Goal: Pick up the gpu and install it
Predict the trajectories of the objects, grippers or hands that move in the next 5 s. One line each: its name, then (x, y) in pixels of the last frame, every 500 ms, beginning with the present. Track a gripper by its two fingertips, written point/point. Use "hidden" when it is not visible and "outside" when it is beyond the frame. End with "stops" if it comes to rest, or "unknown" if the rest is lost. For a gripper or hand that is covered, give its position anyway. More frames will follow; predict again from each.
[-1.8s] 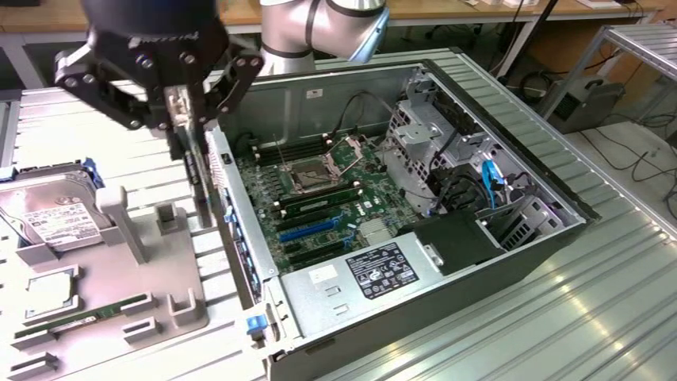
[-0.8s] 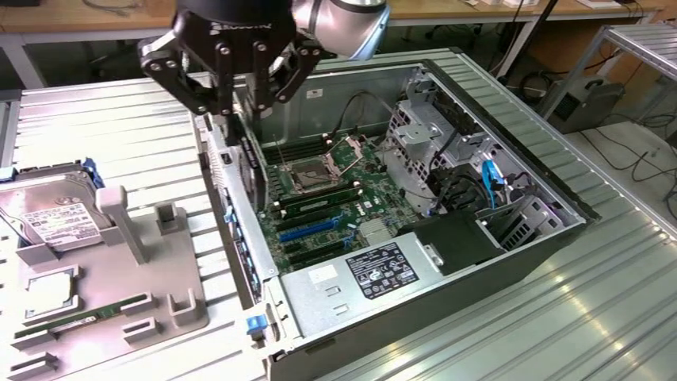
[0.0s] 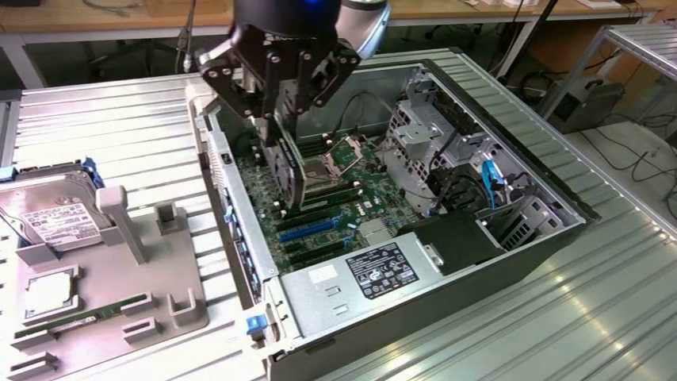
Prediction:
graphics card with black fan: (282, 158) (300, 157) (320, 154) (337, 151) (346, 150) stops
gripper: (349, 129)/(335, 131) (367, 133)/(353, 134) (382, 134)/(369, 135) (398, 135)/(386, 136) (411, 140)/(400, 141) stops

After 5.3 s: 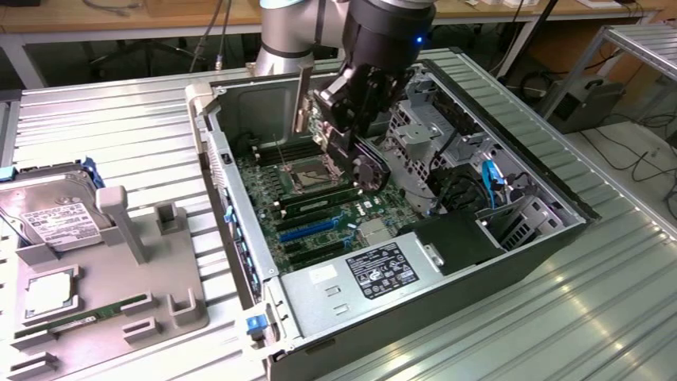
graphics card with black fan: (344, 149) (342, 151) (340, 152) (338, 154) (337, 156) (336, 158) (335, 161) (334, 164) (334, 168) (333, 171) (333, 176)
gripper: (408, 141)/(399, 145) (407, 142)/(399, 147) (406, 144)/(399, 149) (405, 146)/(399, 152) (403, 148)/(399, 155) (402, 150)/(399, 157) (401, 153)/(399, 160) (400, 156)/(399, 164) (398, 158)/(400, 167) (397, 161)/(400, 170) (396, 164)/(400, 173)

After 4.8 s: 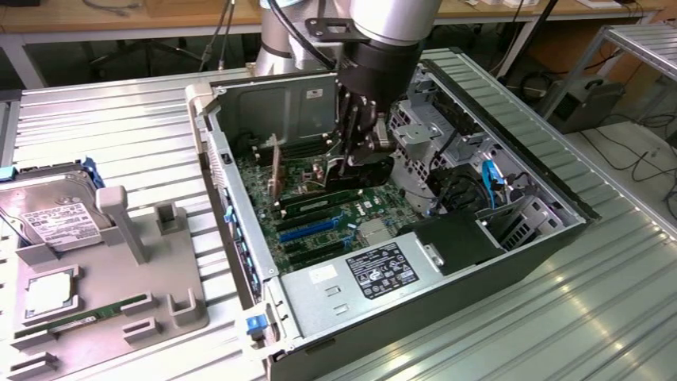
graphics card with black fan: (333, 174) (332, 179) (329, 183) (326, 187) (324, 191) (319, 195) (314, 200) (312, 205) (310, 209) stops
gripper: (397, 163)/(400, 172) (396, 167)/(400, 175) (393, 171)/(398, 180) (386, 176)/(390, 185) (384, 181)/(389, 189) (378, 183)/(383, 191) (370, 188)/(375, 196) (369, 195)/(373, 203) (367, 198)/(372, 206) stops

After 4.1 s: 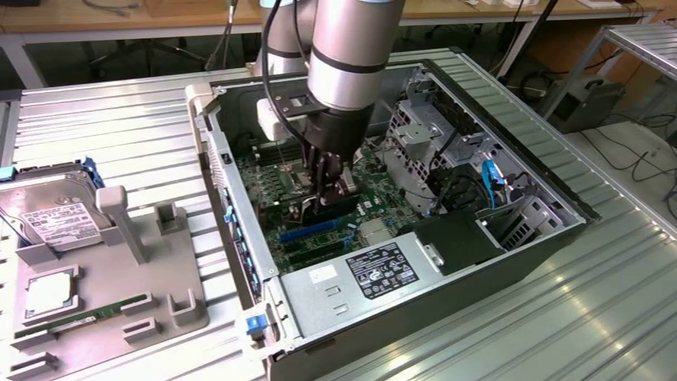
gripper: (367, 199)/(371, 207) (366, 200)/(370, 208) (366, 201)/(370, 209) (365, 202)/(369, 210) (365, 202)/(369, 210) (363, 203)/(366, 211) (363, 195)/(369, 210) (365, 191)/(370, 203) (361, 198)/(362, 198) (357, 199)/(358, 200) (356, 201)/(356, 202)

